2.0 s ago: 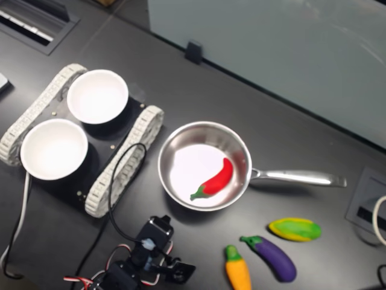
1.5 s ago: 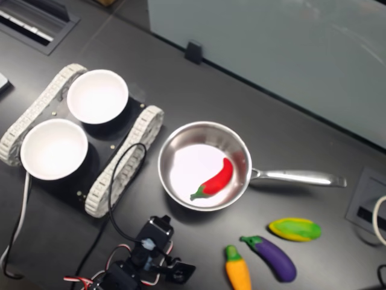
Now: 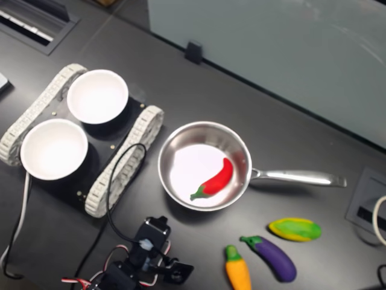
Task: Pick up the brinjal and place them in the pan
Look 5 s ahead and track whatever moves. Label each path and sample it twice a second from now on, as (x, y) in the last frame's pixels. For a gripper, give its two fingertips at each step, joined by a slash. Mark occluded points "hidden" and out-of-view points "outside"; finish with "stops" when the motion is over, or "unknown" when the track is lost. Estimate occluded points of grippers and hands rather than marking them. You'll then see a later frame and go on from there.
robot's right gripper: (163, 218)/(163, 218) (170, 223)/(169, 223) (178, 226)/(177, 227) (187, 231)/(186, 232) (206, 239)/(205, 240) (227, 246)/(220, 248) (246, 252)/(228, 255) (263, 266)/(234, 268) (278, 271)/(247, 272) (290, 271)/(253, 272) (291, 277)/(251, 279)

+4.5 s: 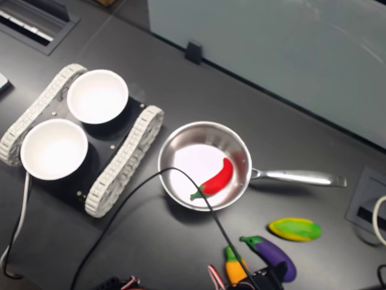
robot's right gripper: (290, 271)/(253, 272) (291, 277)/(251, 279) (300, 275)/(261, 278) (291, 260)/(254, 266) (287, 257)/(251, 263) (284, 255)/(249, 262) (283, 254)/(251, 260) (278, 254)/(251, 259) (271, 256)/(254, 259) (261, 258)/(254, 259) (261, 257)/(255, 258)

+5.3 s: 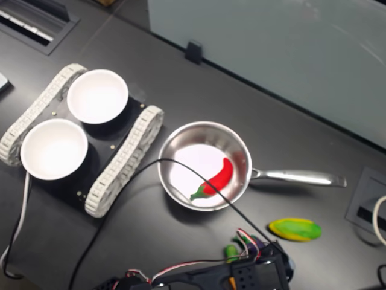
purple toy eggplant: (266, 258) (276, 250) (286, 243) (276, 213) (256, 187) (231, 172) (206, 157) (199, 159) (194, 161) (200, 161) (200, 161)
robot's right gripper: (265, 253)/(258, 255) (292, 249)/(285, 251) (297, 242)/(290, 243) (291, 213)/(284, 215) (259, 169)/(254, 172) (224, 150)/(220, 154) (208, 150)/(204, 155) (195, 157)/(192, 162) (199, 150)/(191, 161) (205, 137)/(187, 163) (205, 129)/(183, 162)

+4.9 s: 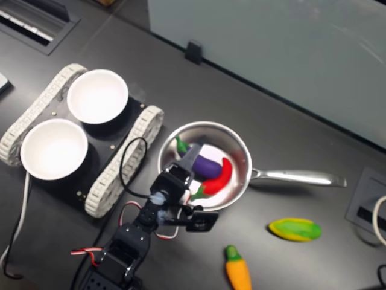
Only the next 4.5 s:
robot's right gripper: (206, 130)/(183, 163) (198, 134)/(181, 160) (179, 158)/(176, 162) (174, 165)/(174, 166) (172, 184)/(171, 185) (171, 203)/(170, 204) (168, 212)/(168, 213) stops

